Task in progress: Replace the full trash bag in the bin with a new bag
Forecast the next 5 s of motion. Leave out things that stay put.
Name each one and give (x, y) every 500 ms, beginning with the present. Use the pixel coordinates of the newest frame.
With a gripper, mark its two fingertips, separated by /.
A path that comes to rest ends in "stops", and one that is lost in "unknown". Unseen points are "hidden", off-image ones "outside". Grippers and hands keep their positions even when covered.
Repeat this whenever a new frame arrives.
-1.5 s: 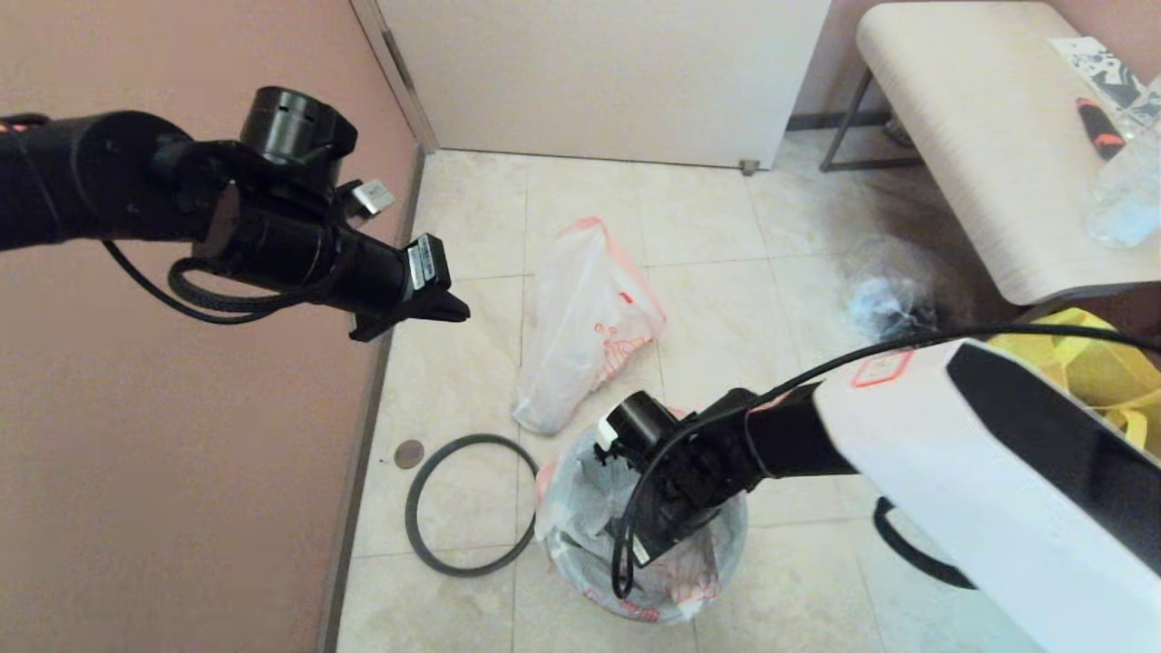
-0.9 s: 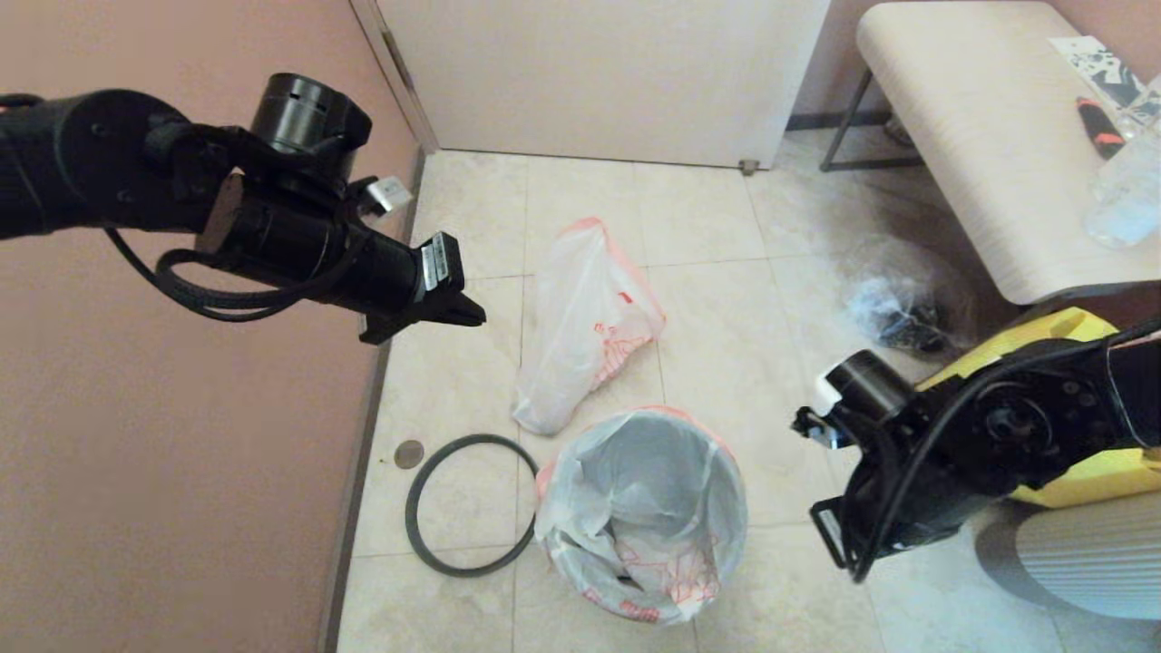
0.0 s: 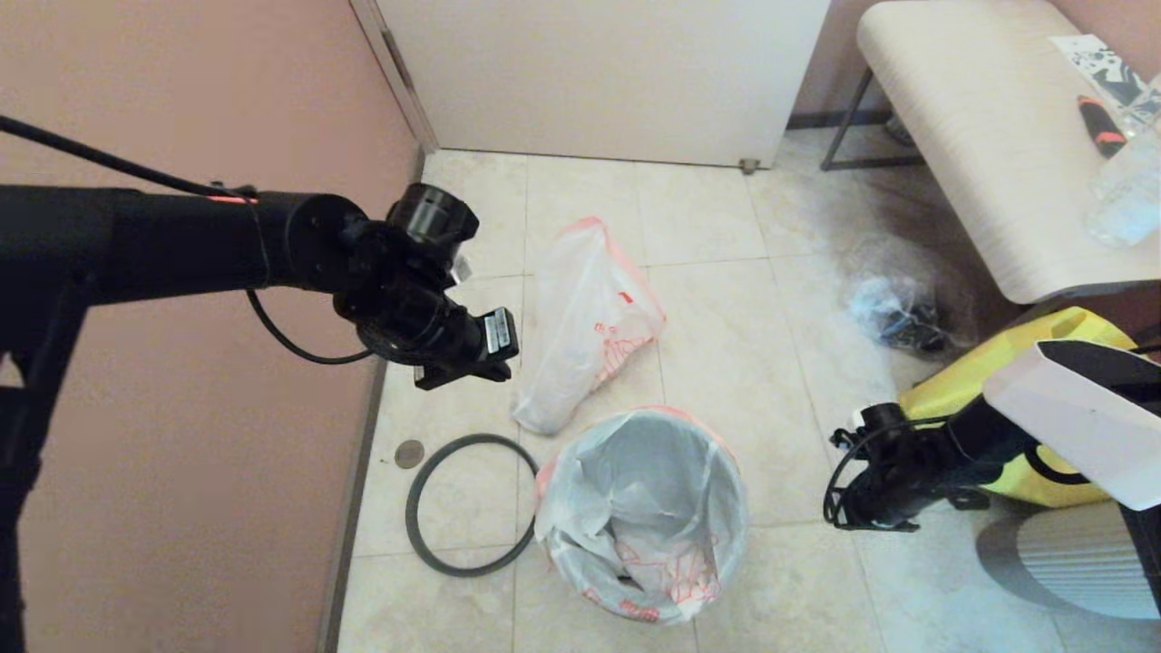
robot's left gripper: (505, 374)/(506, 374) (497, 442)/(498, 442) (495, 469)/(496, 469) (441, 486)/(442, 486) (422, 498)/(423, 498) (444, 486)/(445, 486) (506, 483)/(507, 483) (516, 485)/(516, 485) (512, 491)/(537, 498) (501, 499)/(542, 514) (499, 511)/(539, 529)
robot's right gripper: (848, 522)/(849, 522) (864, 472)/(865, 472) (847, 461)/(848, 461) (778, 487)/(779, 487) (784, 515)/(785, 515) (788, 525)/(789, 525) stops

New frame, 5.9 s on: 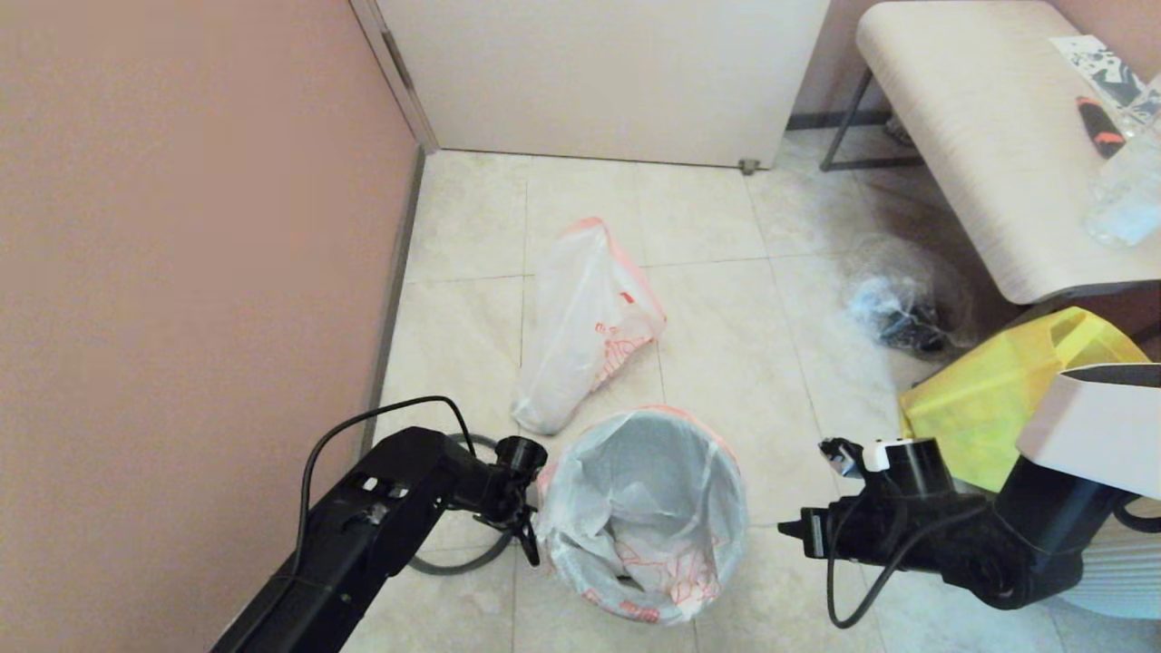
gray bin rim ring: (457, 504) (434, 482) (410, 459) (520, 480) (586, 517) (629, 511) (639, 491) (645, 482) stops
robot's left gripper: (516, 521)/(517, 521) (507, 478)/(508, 479) (482, 438)/(483, 438) (590, 459)/(592, 459) (679, 513)/(681, 514) (710, 541)/(712, 542) (728, 530)/(730, 531) (736, 501)/(738, 502) (709, 524)/(759, 553) (684, 535)/(754, 570) (665, 565)/(740, 609)
robot's right gripper: (786, 527)/(787, 527) (785, 523)/(787, 523) (819, 512)/(821, 512) (908, 490)/(909, 491) (971, 461)/(972, 462) (989, 449)/(990, 450) (983, 440)/(984, 441) (981, 435)/(982, 436) (985, 438)/(986, 439) (994, 436)/(995, 436) (1001, 433)/(1002, 434)

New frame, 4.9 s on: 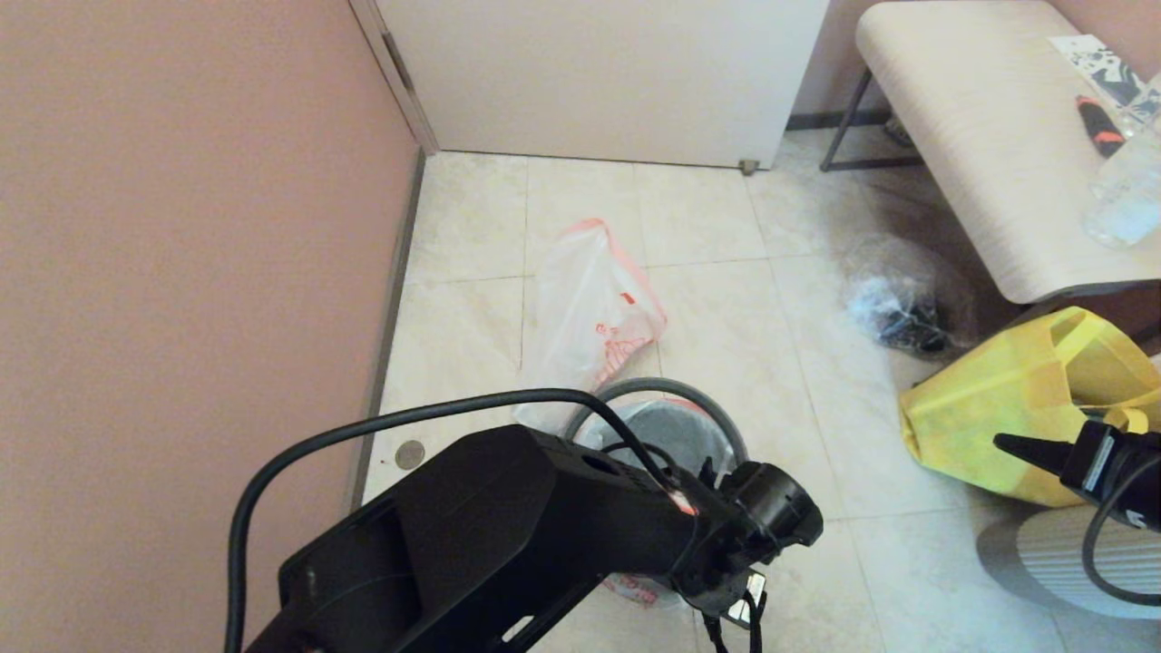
gray bin rim ring: (653, 477) (657, 497) (655, 501) (655, 501) (653, 500) (644, 491) (636, 459) (647, 473) (666, 488) stops
robot's left gripper: (668, 556)/(742, 597) (666, 586)/(744, 635) (663, 580)/(749, 629) (588, 473)/(670, 498) (520, 436)/(593, 443) (507, 436)/(574, 442) (538, 446)/(550, 447) (558, 451)/(561, 451) (577, 467)/(580, 467) stops
robot's right gripper: (999, 437)/(999, 437) (1005, 426)/(1007, 426) (1007, 422)/(1008, 423) (998, 420)/(999, 421) (968, 427)/(970, 427) (953, 423)/(955, 423) (955, 420)/(956, 421) (958, 422)/(959, 423) (963, 422)/(964, 423) (956, 419)/(957, 419) (954, 416)/(956, 417)

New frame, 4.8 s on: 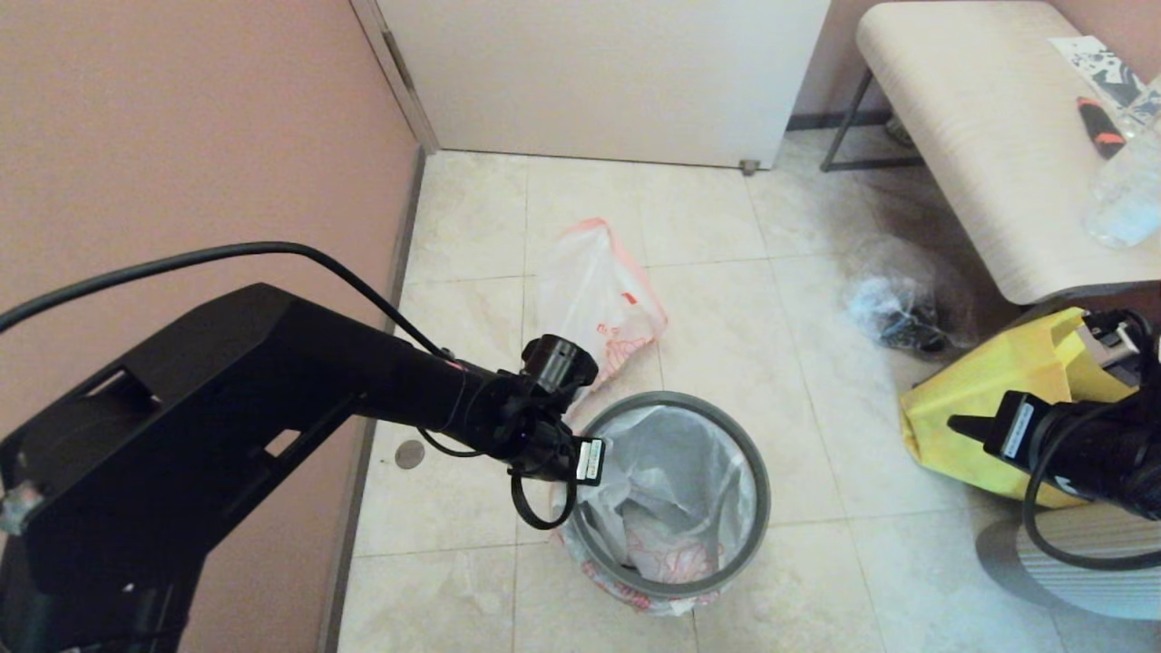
robot's left gripper: (576, 469)/(579, 470) (566, 475)/(569, 475) (554, 477)/(557, 477) (558, 475)/(561, 476) (560, 476)/(563, 477) (562, 484)/(565, 485) stops
robot's right gripper: (956, 419)/(957, 419) (952, 405)/(954, 406) (950, 403)/(952, 404) (950, 400)/(951, 400) (950, 398)/(952, 398) (937, 398)/(938, 399) (854, 428)/(856, 429) (796, 458)/(797, 458) (748, 485)/(749, 485) (728, 493)/(729, 493) (726, 490)/(727, 491)

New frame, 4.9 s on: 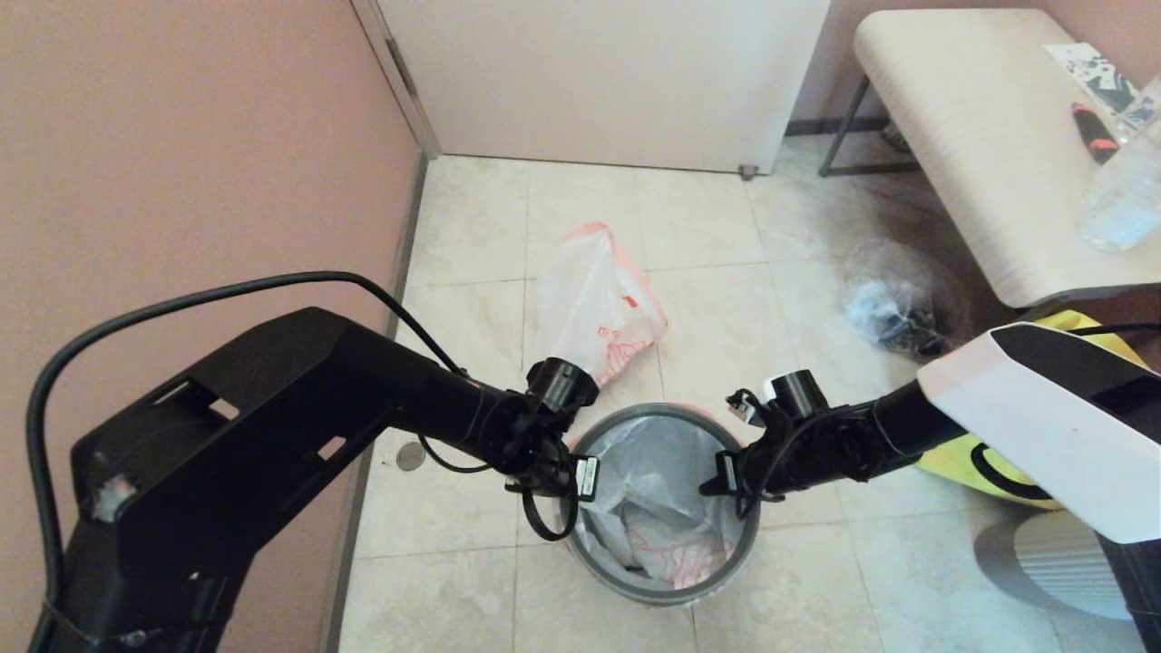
robot's left gripper: (559, 488)/(562, 488) (546, 483)/(562, 486) (521, 463)/(572, 471) (516, 447)/(580, 455) (551, 460)/(603, 453) (580, 466)/(593, 464) (568, 490)/(569, 490) (566, 494)/(567, 494) (538, 410)/(539, 411) (209, 291)/(210, 291) outside
robot's right gripper: (725, 489)/(726, 489) (724, 495)/(726, 495) (717, 493)/(718, 494) (701, 504)/(702, 504) (699, 490)/(700, 490) (715, 485)/(716, 485) (723, 495)/(724, 495) (725, 490)/(725, 490) (781, 413)/(782, 413) (1099, 323)/(1101, 323) outside

